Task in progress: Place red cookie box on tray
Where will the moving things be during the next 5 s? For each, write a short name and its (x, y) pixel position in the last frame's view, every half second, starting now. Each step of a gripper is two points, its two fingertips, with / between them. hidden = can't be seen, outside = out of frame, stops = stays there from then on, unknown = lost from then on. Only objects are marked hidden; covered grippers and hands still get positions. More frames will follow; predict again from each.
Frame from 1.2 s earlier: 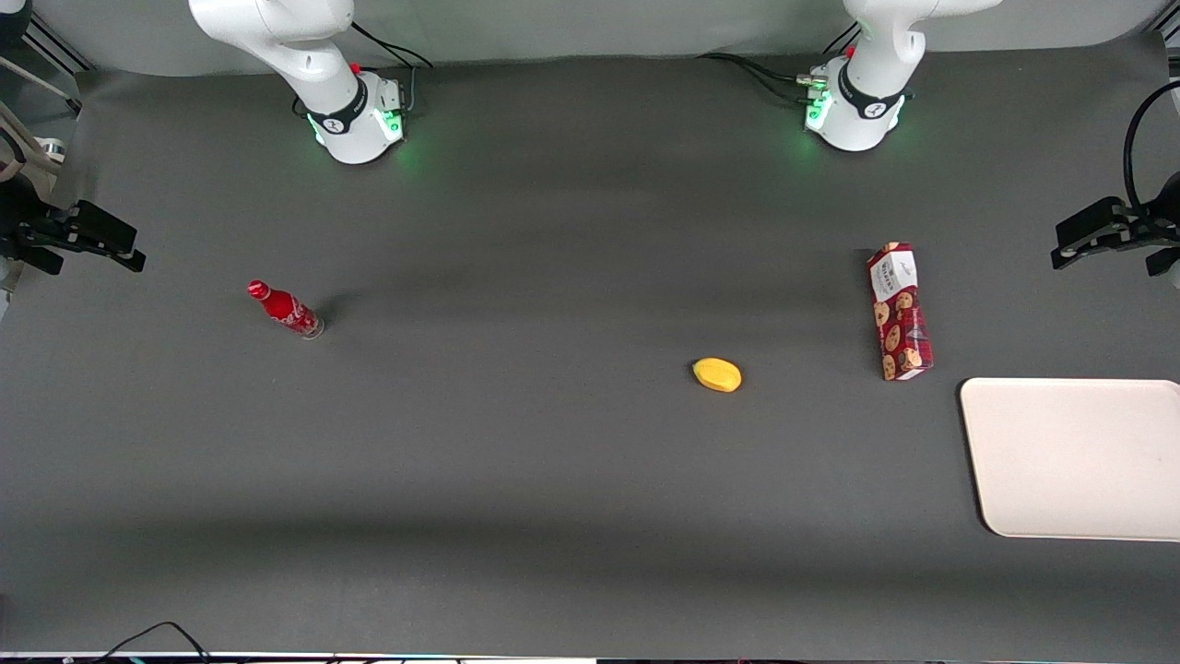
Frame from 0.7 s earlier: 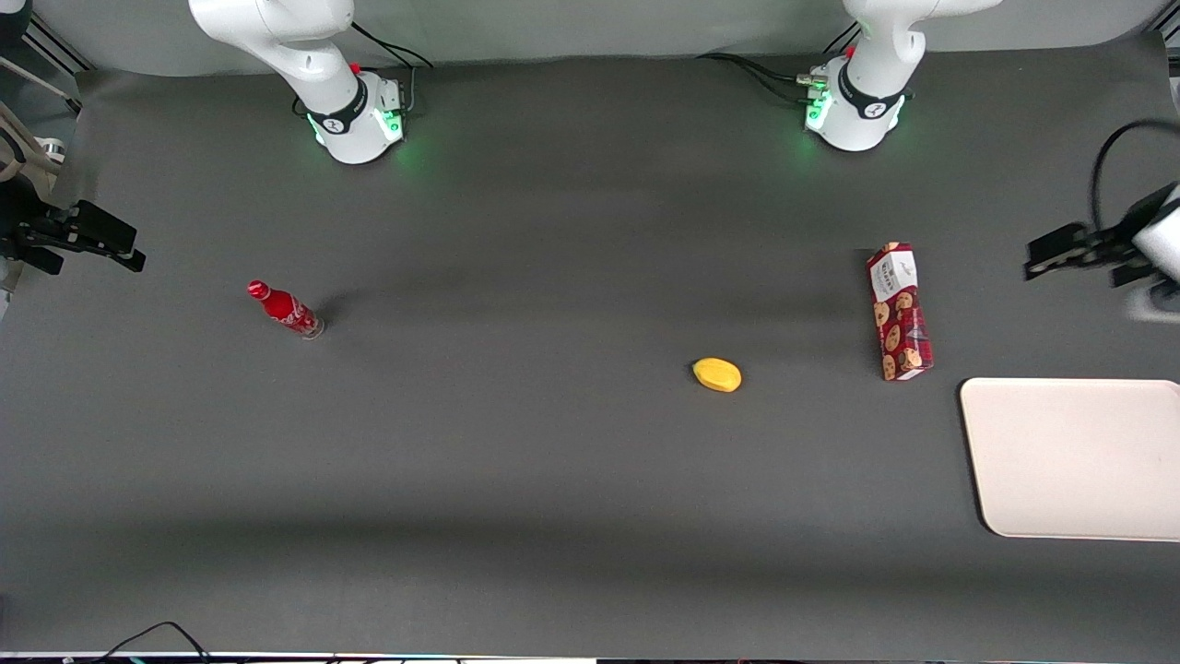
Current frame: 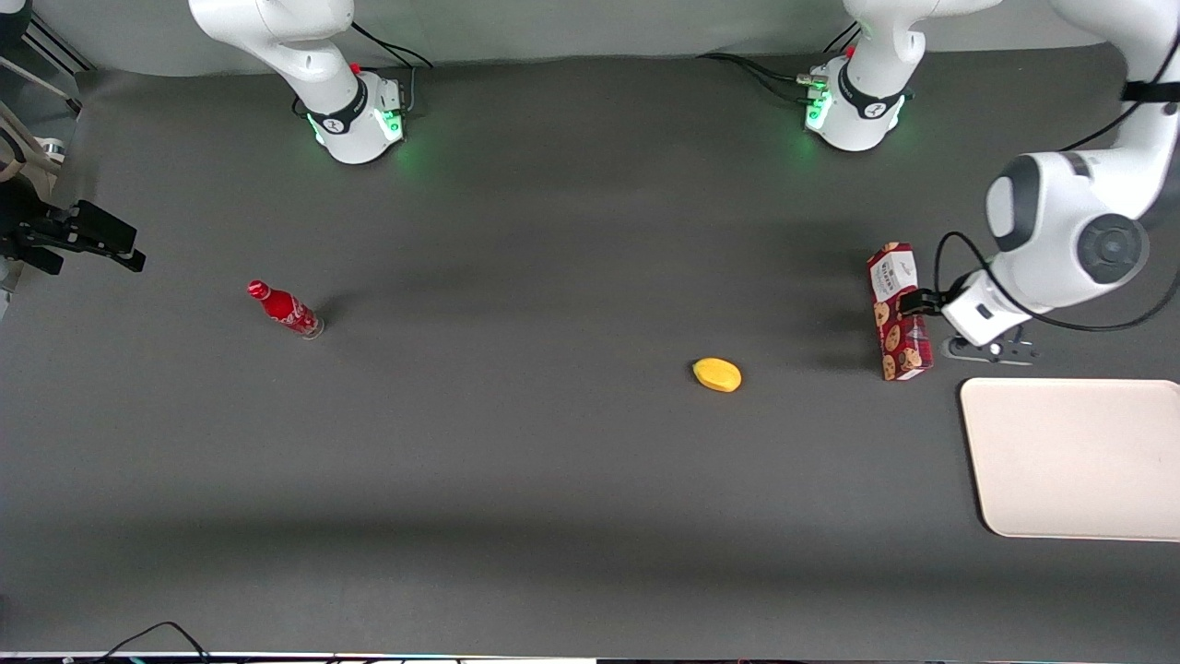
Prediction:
red cookie box: (900, 312) (900, 312) (899, 312) (914, 314) (975, 335) (1062, 378) (1150, 421) (1178, 448) stops
gripper: (906, 312)/(959, 317) (879, 304)/(928, 308) (885, 311)/(910, 313) (899, 317)/(902, 317) (997, 318)/(1001, 318) outside outside outside (1175, 452)/outside outside (1166, 382)/outside

